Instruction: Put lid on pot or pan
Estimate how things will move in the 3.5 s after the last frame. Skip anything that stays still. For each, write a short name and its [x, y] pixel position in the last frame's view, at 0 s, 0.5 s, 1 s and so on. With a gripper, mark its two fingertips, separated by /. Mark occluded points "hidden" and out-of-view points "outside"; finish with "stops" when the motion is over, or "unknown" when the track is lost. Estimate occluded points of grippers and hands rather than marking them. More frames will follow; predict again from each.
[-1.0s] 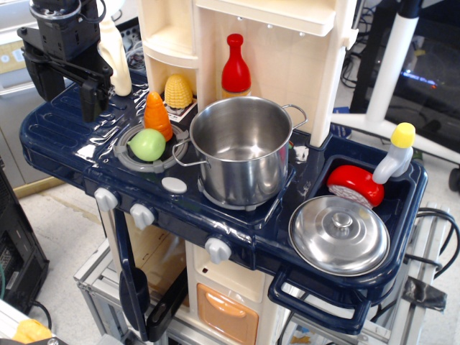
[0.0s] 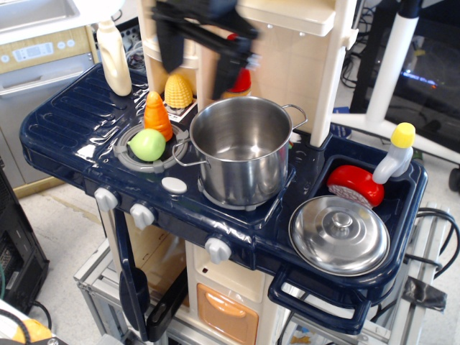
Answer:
silver pot lid: [339, 235] [339, 235] [339, 235] [336, 234] [321, 228] [336, 215] [358, 193] [251, 110]
black robot gripper: [170, 71]/[218, 98] [280, 99]/[340, 128] [305, 158]/[365, 185] [300, 200]/[355, 226] [304, 218]/[343, 236] [327, 205]/[352, 217] [350, 180]/[375, 191] [243, 93]/[264, 104]

